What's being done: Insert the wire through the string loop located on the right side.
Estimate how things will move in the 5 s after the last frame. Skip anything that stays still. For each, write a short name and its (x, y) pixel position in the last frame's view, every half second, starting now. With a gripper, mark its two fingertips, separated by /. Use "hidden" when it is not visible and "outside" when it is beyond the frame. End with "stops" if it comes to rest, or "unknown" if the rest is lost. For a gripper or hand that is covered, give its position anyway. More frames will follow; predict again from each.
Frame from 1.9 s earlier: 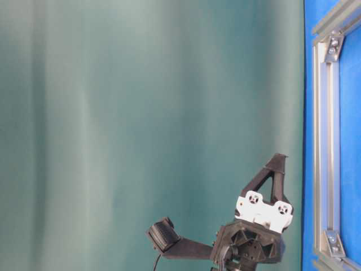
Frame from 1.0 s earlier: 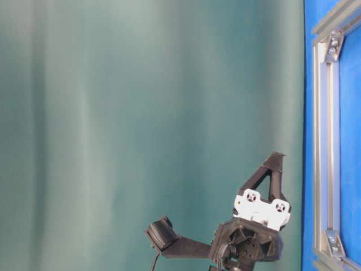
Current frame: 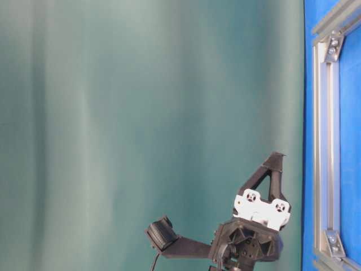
left gripper: (279, 154)/(278, 154) (279, 154)/(278, 154) (279, 154)/(278, 154) (279, 154)/(278, 154) (280, 150)/(278, 150) (314, 136)/(312, 136) (348, 129)/(345, 130) (342, 50)/(339, 51) (345, 6)/(341, 7) outside outside

